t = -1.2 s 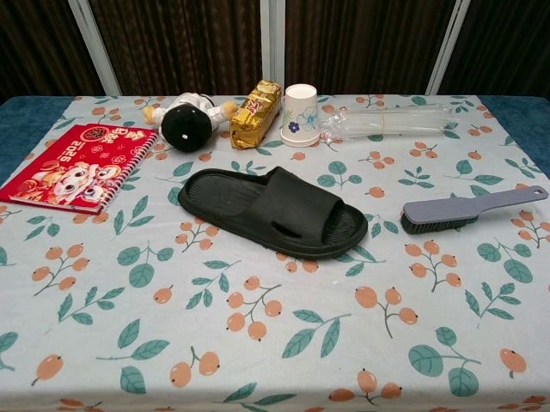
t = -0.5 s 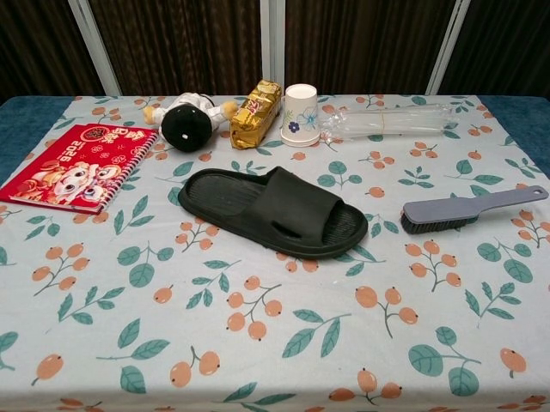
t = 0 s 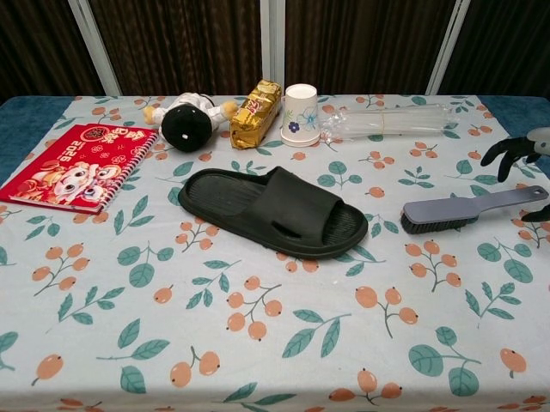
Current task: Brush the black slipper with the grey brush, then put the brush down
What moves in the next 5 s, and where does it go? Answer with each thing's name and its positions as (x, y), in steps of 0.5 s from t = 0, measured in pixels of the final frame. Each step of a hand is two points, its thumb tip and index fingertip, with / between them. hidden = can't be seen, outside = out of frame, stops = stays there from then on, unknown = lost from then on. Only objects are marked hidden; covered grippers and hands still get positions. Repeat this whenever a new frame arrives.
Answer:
grey brush: (467, 209) (467, 209) (466, 209) (461, 200) (454, 186) (437, 106) (412, 92) (396, 107) (378, 137) (347, 171) (327, 188)
left robot hand: outside outside outside outside outside outside (151, 187)/(223, 114) (193, 213)/(266, 161) (205, 223)/(259, 178) stops
right robot hand: (523, 219)/(482, 165) (503, 224)/(477, 188) (495, 229)/(479, 195) (488, 218)/(478, 191) (482, 197)/(478, 185) (468, 126)/(463, 117) (446, 112)/(441, 104) (430, 124)/(425, 115) (413, 150)/(408, 140) (385, 177)/(379, 167) (368, 190)/(362, 180)

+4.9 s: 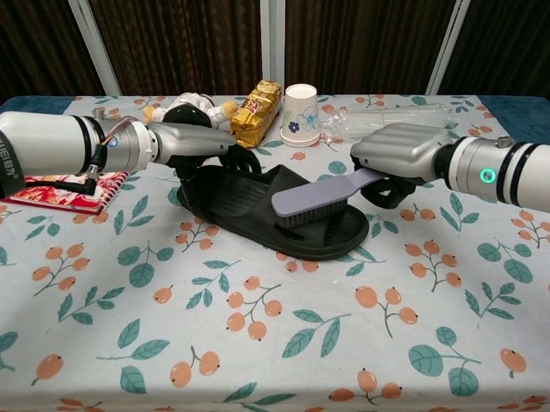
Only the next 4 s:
grey brush: (328, 195) (324, 159) (322, 192) (331, 169) (321, 194) (304, 179) (355, 170) (400, 146) (400, 169)
left robot hand: (205, 218)/(258, 175) (205, 220)/(260, 178) (202, 219)/(257, 176) (204, 219)/(258, 176) (202, 218)/(256, 175) (201, 218)/(256, 176) (198, 215)/(259, 172) (195, 191)/(255, 130) (132, 158)/(181, 70)
right robot hand: (369, 197)/(363, 186) (364, 166)/(358, 155) (364, 185)/(357, 174) (374, 167)/(367, 157) (364, 188)/(358, 178) (347, 173)/(341, 163) (396, 169)/(390, 158) (437, 158)/(430, 147) (446, 182)/(418, 141)

